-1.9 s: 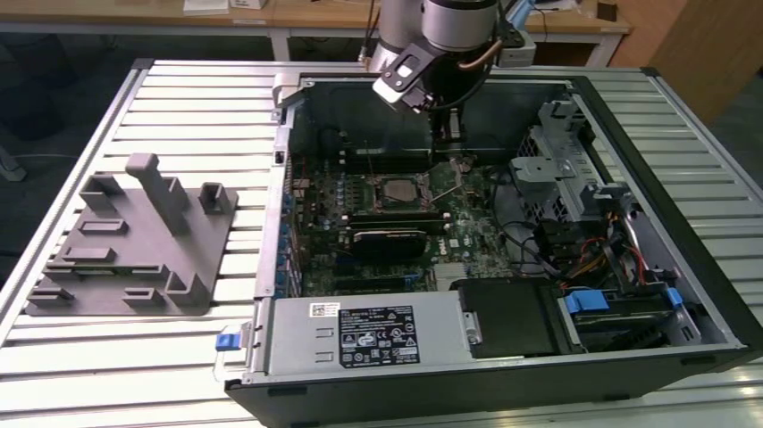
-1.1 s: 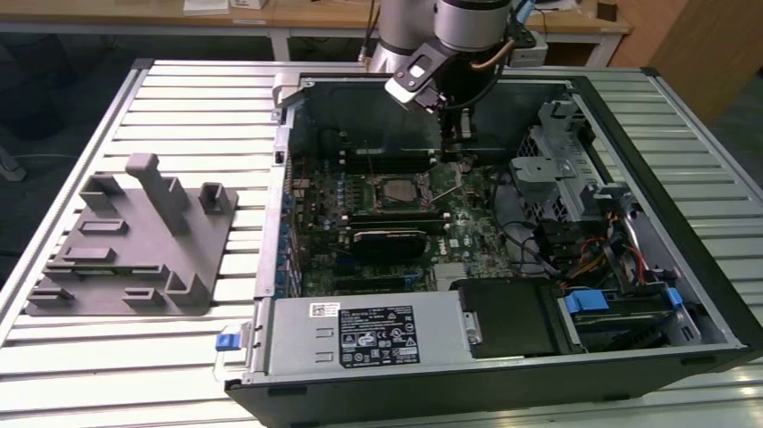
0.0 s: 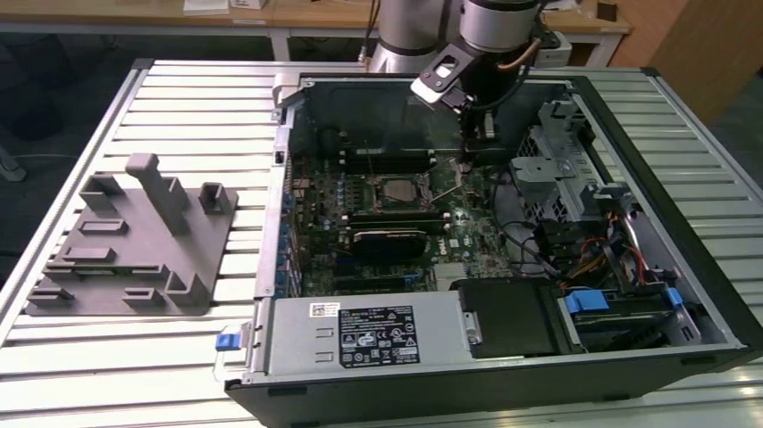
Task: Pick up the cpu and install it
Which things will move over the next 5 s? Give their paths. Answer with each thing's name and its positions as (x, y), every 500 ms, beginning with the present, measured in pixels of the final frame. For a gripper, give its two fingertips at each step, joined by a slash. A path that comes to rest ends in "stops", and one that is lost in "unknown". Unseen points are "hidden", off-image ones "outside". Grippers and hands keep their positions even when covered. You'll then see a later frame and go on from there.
metal CPU socket load plate: (442, 180) (442, 180) (442, 180) (442, 180) (442, 180) (442, 180) (441, 178) (438, 177) (434, 175) (428, 173) (424, 172)
gripper: (466, 160)/(466, 160) (473, 160)/(473, 160) (476, 162)/(476, 162) (475, 166)/(475, 166) (473, 171)/(473, 170) (472, 172)/(471, 172) (467, 173)/(467, 172) (459, 173)/(459, 172) (451, 173)/(451, 172) (442, 173)/(442, 172) (437, 173)/(437, 172)

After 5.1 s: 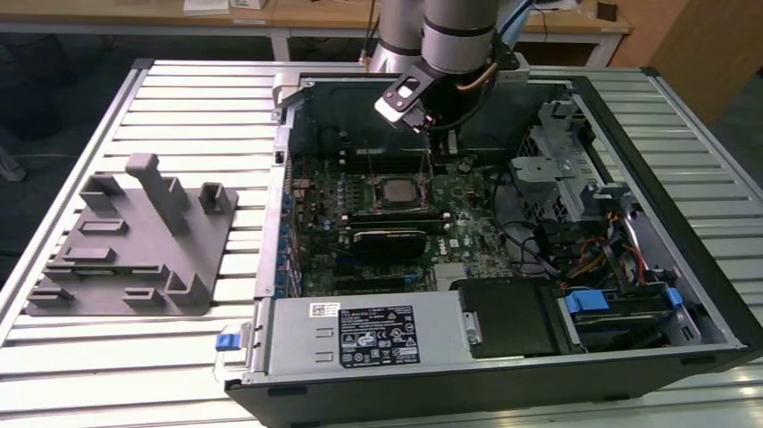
metal CPU socket load plate: (423, 172) (408, 184) (399, 191) stops
gripper: (436, 173)/(436, 172) (433, 173)/(433, 172) (432, 173)/(432, 173) (429, 173)/(429, 173) (428, 173)/(428, 173) (425, 174)/(425, 174) (421, 176)/(421, 176) (416, 177)/(416, 177) (412, 179)/(412, 178) (410, 181)/(410, 180) (407, 182)/(407, 182)

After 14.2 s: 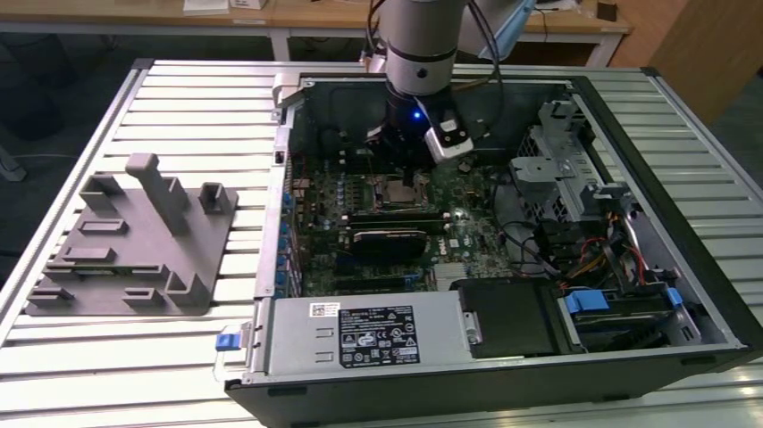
gripper: (407, 182)/(407, 182) (407, 185)/(407, 185) (404, 186)/(404, 186) (399, 187)/(399, 187) (395, 187)/(395, 187) (391, 188)/(391, 188) stops

